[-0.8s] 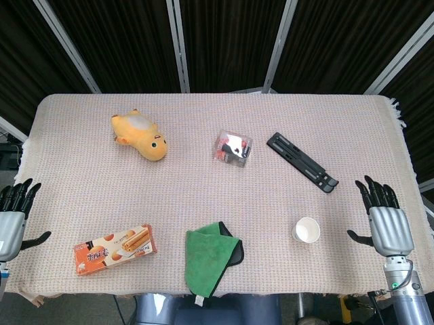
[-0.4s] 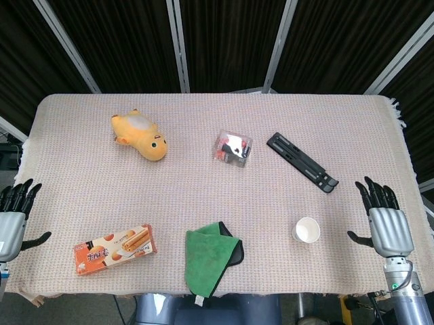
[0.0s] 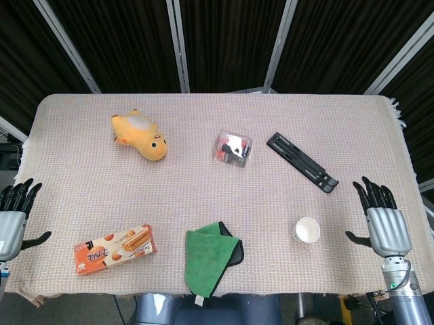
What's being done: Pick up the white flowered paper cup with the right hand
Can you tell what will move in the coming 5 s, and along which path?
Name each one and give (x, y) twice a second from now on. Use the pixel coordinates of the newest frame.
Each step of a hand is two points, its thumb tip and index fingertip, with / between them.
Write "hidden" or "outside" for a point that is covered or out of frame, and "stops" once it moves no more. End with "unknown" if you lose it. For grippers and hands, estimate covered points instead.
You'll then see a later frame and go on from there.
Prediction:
white flowered paper cup: (306, 230) (306, 230) (306, 230) (306, 230) (306, 230) (306, 231) (299, 227) (290, 219) (299, 212) (305, 209) (307, 209)
right robot hand: (345, 232)/(353, 181) (336, 248)/(335, 195) (318, 256)/(312, 203) (309, 256)/(300, 207) (305, 253)/(298, 213) (304, 250)/(298, 218) (298, 241)/(295, 217) (289, 231)/(288, 209) (302, 223)/(301, 202) (304, 224)/(301, 187) (299, 223)/(295, 194)

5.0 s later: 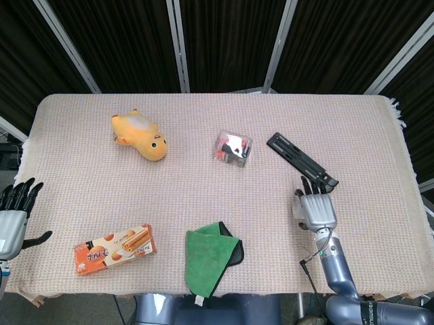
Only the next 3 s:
white flowered paper cup: (307, 209) (307, 213) (297, 208) (288, 200) (288, 206) (294, 208) (295, 212)
right robot hand: (299, 223)/(295, 194) (300, 222)/(300, 204) (290, 217)/(292, 198) (281, 202)/(290, 188) (281, 208)/(290, 194) (290, 212)/(301, 190) (296, 212)/(319, 175)

